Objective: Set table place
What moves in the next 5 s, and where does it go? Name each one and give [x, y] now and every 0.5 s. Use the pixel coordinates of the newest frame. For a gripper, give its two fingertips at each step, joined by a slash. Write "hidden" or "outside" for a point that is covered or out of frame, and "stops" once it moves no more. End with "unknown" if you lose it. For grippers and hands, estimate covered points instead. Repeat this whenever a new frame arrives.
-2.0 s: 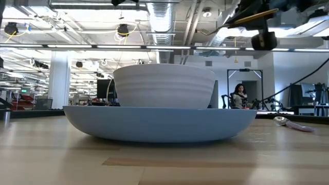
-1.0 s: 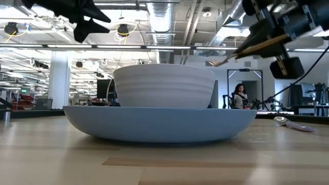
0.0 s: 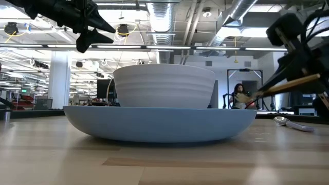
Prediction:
gold fork: [277, 89] [280, 100] [278, 103] [265, 129] [267, 132] [268, 135] stops
robot's left gripper: [113, 41]/[115, 32] [113, 41]/[115, 32] [113, 41]/[115, 32] [113, 42]/[115, 33] [113, 42]/[115, 33] [113, 42]/[115, 33] [113, 42]/[115, 33] [113, 42]/[115, 33] [113, 42]/[115, 33] [113, 43]/[115, 34] [113, 48]/[115, 39]
robot's right gripper: [259, 93]/[261, 95] [259, 109]/[261, 111] [260, 119]/[261, 121] [258, 120]/[265, 128] [252, 114]/[260, 123] [227, 87]/[232, 95] [234, 98]/[239, 102] [219, 80]/[223, 84] [237, 83]/[242, 86] [233, 93]/[237, 93] [223, 94]/[227, 95]

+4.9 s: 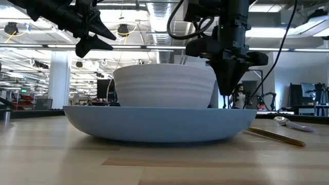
gold fork: [268, 135] [268, 135] [268, 135] [268, 135] [268, 135] [267, 134] [276, 132] [284, 128] [285, 119] [285, 107] [288, 96]
white ribbed bowl: [164, 95] [164, 95] [164, 95] [164, 95] [164, 95] [166, 93] [165, 92] [163, 92] [157, 96] stops
robot's left gripper: [113, 48]/[115, 39] [113, 48]/[115, 39] [113, 48]/[115, 40] [112, 50]/[114, 42] [112, 50]/[114, 42] [111, 50]/[114, 42] [111, 51]/[113, 43] [111, 51]/[113, 43] [109, 54]/[111, 46] stops
robot's right gripper: [224, 95]/[228, 95] [221, 94]/[230, 95] [218, 95]/[229, 96] [224, 110]/[233, 109] [222, 112]/[231, 112] [225, 117]/[233, 116] [228, 120]/[233, 120] [232, 121]/[233, 121] [239, 120]/[239, 120] [235, 110]/[235, 110] [235, 108]/[236, 108]

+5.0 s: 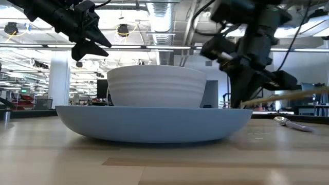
gold fork: [288, 96] [290, 107] [293, 119] [286, 126] [285, 130] [286, 132] [287, 135] stops
robot's right gripper: [235, 108]/[236, 108] [245, 123]/[245, 123] [247, 125]/[253, 128] [250, 126]/[257, 129] [251, 126]/[258, 129] [250, 126]/[256, 129] stops

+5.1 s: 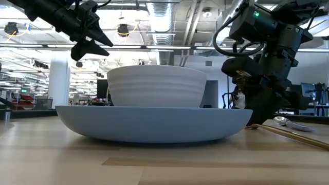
spoon with purple handle: [294, 124] [294, 124] [294, 124] [294, 124] [294, 124] [294, 124] [294, 124] [294, 124] [294, 124] [296, 123] [306, 118]
robot's right gripper: [249, 127]/[254, 129] [250, 127]/[255, 129] [246, 125]/[257, 130] [246, 103]/[259, 110] [281, 88]/[298, 90] [269, 90]/[276, 91] [274, 103]/[278, 103] [276, 111]/[279, 112] [277, 111]/[280, 112] [281, 118]/[283, 119] [279, 127]/[280, 127]

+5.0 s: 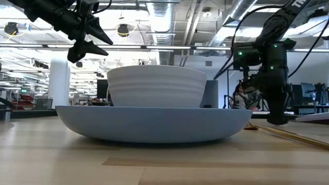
spoon with purple handle: [306, 118] [307, 119] [293, 75] [246, 18] [218, 24] [201, 66] [188, 75] [186, 78] stops
robot's left gripper: [108, 54]/[112, 44] [108, 54]/[112, 44] [108, 54]/[112, 44] [108, 54]/[112, 45] [101, 61]/[105, 53] [100, 62]/[104, 53] [100, 62]/[104, 53] [101, 61]/[104, 52] [107, 38]/[110, 31] [92, 35]/[97, 32] [82, 40]/[86, 37]
robot's right gripper: [279, 127]/[280, 127] [277, 122]/[277, 122] [247, 93]/[247, 93] [202, 36]/[202, 36] [168, 43]/[168, 43] [161, 89]/[161, 91] [160, 88]/[161, 91] [158, 26]/[159, 29] [226, 1]/[228, 1] [272, 36]/[275, 36] [278, 46]/[280, 47]

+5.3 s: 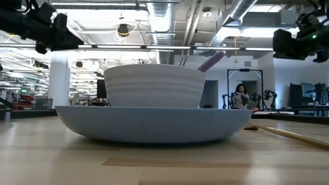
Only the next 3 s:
robot's left gripper: [79, 47]/[84, 44] [80, 65]/[85, 61] stops
robot's right gripper: [274, 56]/[275, 57] [272, 66]/[274, 67] stops

